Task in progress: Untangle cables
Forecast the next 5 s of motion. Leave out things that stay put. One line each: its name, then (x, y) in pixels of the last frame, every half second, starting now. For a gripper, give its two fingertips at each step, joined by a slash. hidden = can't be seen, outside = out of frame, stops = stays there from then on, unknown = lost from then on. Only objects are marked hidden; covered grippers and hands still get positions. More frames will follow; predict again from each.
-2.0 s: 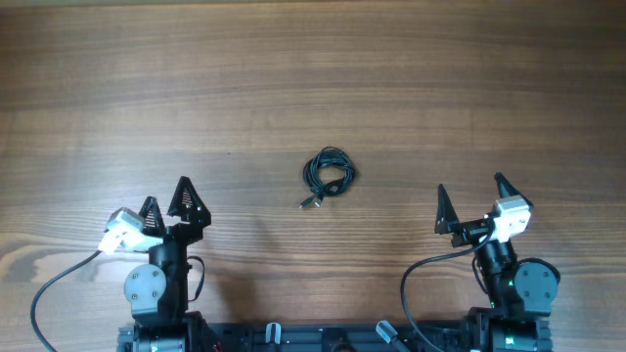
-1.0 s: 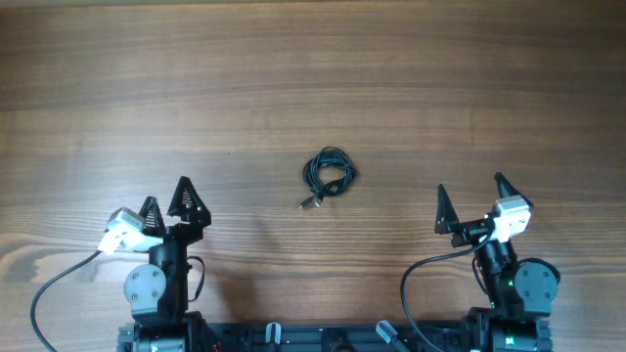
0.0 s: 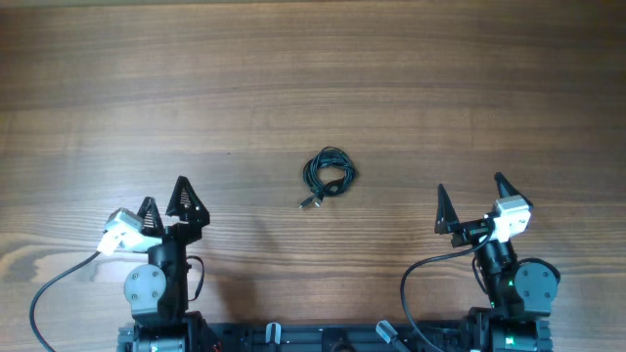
black tangled cable bundle: (329, 175) (329, 175) (329, 175) (329, 175) (329, 175) (329, 175) (329, 173) (276, 149) (278, 162) (280, 172) (282, 173)
robot's left gripper: (151, 197)/(182, 178) (156, 194)/(195, 177) (202, 138)/(248, 126) (282, 135)/(317, 133) (304, 167)/(328, 166) (297, 174)/(320, 168) (312, 175)/(312, 175) (261, 155)/(261, 155) (255, 185)/(286, 153) (260, 180)/(282, 166) (259, 183)/(278, 173)
robot's right gripper: (442, 185)/(495, 175) (441, 185)/(495, 175) (441, 185)/(495, 175) (441, 185)/(495, 175) (442, 185)/(495, 175) (441, 185)/(495, 175) (441, 185)/(495, 175) (442, 185)/(495, 174) (439, 184)/(462, 184) (442, 181)/(454, 189) (428, 187)/(445, 195)

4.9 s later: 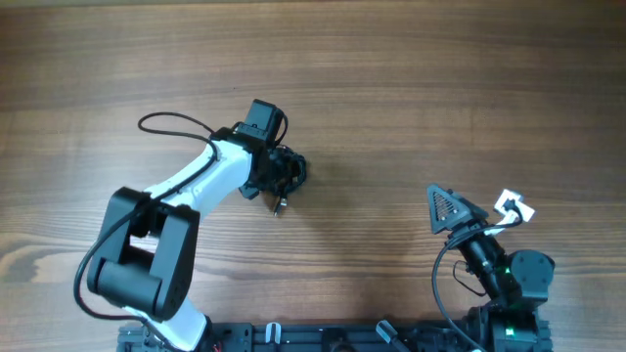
black tangled cable bundle: (282, 173) (283, 171) (285, 168) (297, 151) (306, 152) (313, 154) (317, 157) (334, 168) (342, 176) (325, 161) (308, 156)
robot's left gripper: (259, 185)/(279, 172) (265, 181)/(269, 179) (269, 172)/(269, 172) (280, 159)/(281, 159) (294, 165)/(294, 165) (303, 171)/(303, 171) (297, 168)/(297, 168) (321, 180)/(321, 180) (336, 194)/(336, 194) (311, 171)/(311, 171) (306, 168)/(306, 168)
robot's right gripper: (431, 186)/(447, 192) (423, 190)/(437, 207) (421, 183)/(440, 193) (352, 197)/(367, 197) (322, 180)/(329, 192) (314, 191)/(316, 200) (316, 192)/(316, 193) (330, 177)/(330, 178) (337, 175)/(338, 180) (342, 159)/(346, 173) (342, 183)/(349, 185)

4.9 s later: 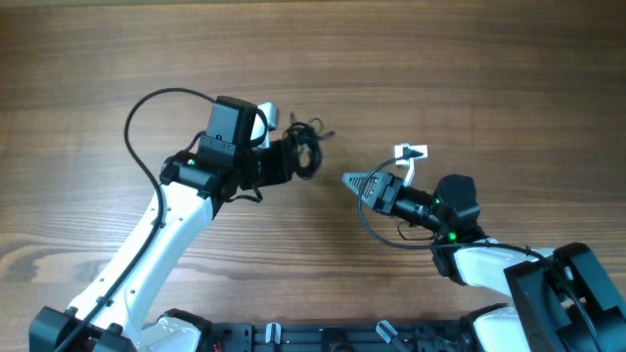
black tangled cable bundle: (304, 150) (324, 180) (305, 164) (319, 162) (321, 162) (322, 161) (323, 162) (321, 172) (328, 175) (343, 173) (359, 180)
robot's left gripper: (298, 163)/(298, 162) (308, 191)/(308, 191) (291, 177)/(292, 177) (302, 176)/(302, 176) (306, 178)/(306, 178) (314, 175)/(314, 175) (321, 183)/(321, 183) (315, 190)/(315, 190) (313, 189)/(314, 189) (326, 186)/(326, 187) (348, 199)/(348, 199)
robot's right gripper: (345, 177)/(349, 181) (339, 186)/(353, 177) (376, 166)/(386, 157) (346, 170)/(351, 186) (354, 136)/(353, 156) (346, 127)/(345, 146) (348, 123)/(345, 142) (357, 123)/(365, 136) (364, 127)/(385, 133) (404, 152)/(414, 133) (386, 172)/(393, 142)

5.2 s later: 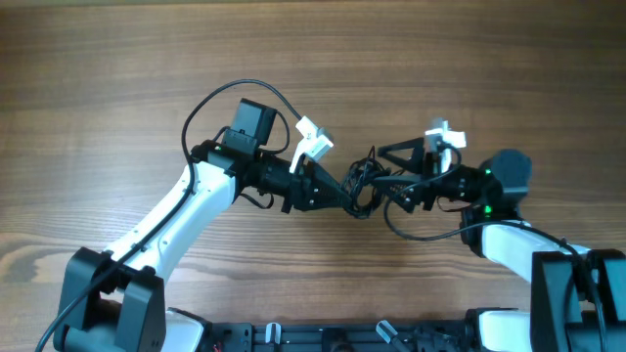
black tangled cable bundle: (365, 186) (354, 184) (353, 184) (353, 182) (365, 170) (383, 156) (387, 164) (382, 167) (357, 170) (321, 157) (314, 137)
robot's left gripper: (350, 200)/(350, 200) (350, 200)/(350, 200) (350, 199)/(350, 200) (351, 201)/(351, 201) (352, 199)/(353, 204) (325, 166)/(347, 176) (342, 164)/(377, 173) (343, 148)/(385, 156) (357, 157)/(357, 157) (324, 146)/(324, 146) (310, 119)/(310, 119)
robot's right gripper: (374, 179)/(379, 151) (370, 168)/(370, 168) (367, 176)/(375, 151) (354, 185)/(361, 157) (364, 158)/(364, 158) (385, 163)/(385, 164) (387, 173)/(387, 174) (384, 175)/(384, 176) (370, 177)/(374, 185) (380, 173)/(386, 177) (354, 173)/(368, 165)

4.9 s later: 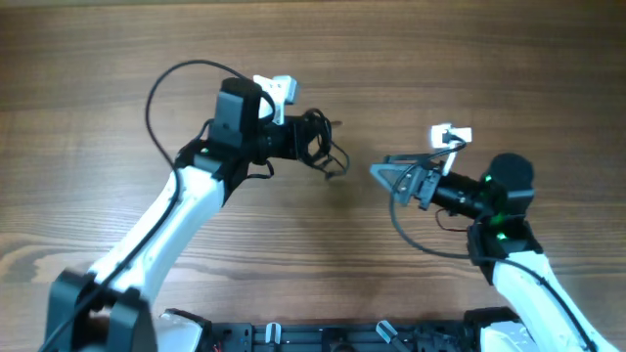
black tangled cable bundle: (318, 141) (296, 123) (292, 127) (267, 129) (279, 134) (289, 139) (287, 142) (286, 144) (283, 144) (281, 143) (279, 151)
robot's left gripper: (316, 128)/(316, 128) (294, 111)/(294, 111) (289, 114)/(289, 114) (257, 116)/(258, 116) (284, 125)/(285, 125) (286, 123)/(286, 123) (284, 123)/(284, 123) (276, 133)/(276, 133) (295, 139)/(295, 139) (279, 129)/(280, 130) (281, 130)/(281, 130)
robot's right gripper: (371, 167)/(384, 160) (322, 164)/(331, 166) (320, 146)/(326, 151) (351, 136)/(353, 137) (319, 152)/(333, 155) (308, 158)/(313, 159) (302, 157)/(302, 157) (329, 130)/(329, 130) (328, 166)/(350, 164) (331, 164)/(349, 151) (355, 160)/(388, 176)

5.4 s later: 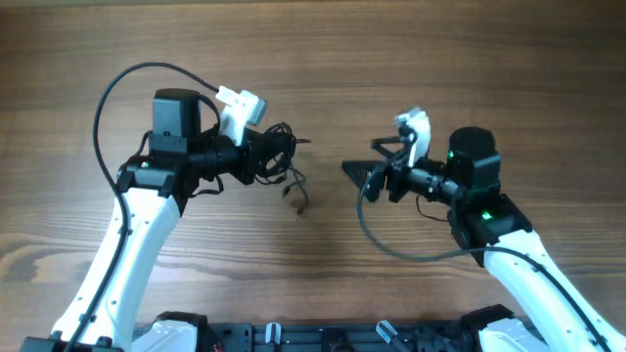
black tangled cable bundle: (278, 157) (320, 181) (324, 165) (326, 154) (326, 151) (325, 148) (309, 140) (311, 139) (307, 137) (301, 135) (314, 141)
robot's left gripper: (281, 145)/(282, 145) (328, 176)/(328, 177) (322, 158)/(330, 182) (286, 138)/(296, 153) (313, 147)/(319, 157) (309, 143)/(310, 143) (293, 133)/(293, 133) (301, 135)/(301, 135) (298, 132)/(299, 132) (286, 126)/(286, 126) (299, 136)/(299, 136)
robot's right gripper: (345, 164)/(373, 143) (333, 179)/(344, 148) (337, 161)/(337, 160) (341, 145)/(342, 145) (341, 145)/(342, 145) (336, 144)/(349, 143) (337, 151)/(355, 150) (333, 161)/(346, 150) (331, 161)/(331, 161) (329, 141)/(330, 141) (342, 114)/(342, 114)

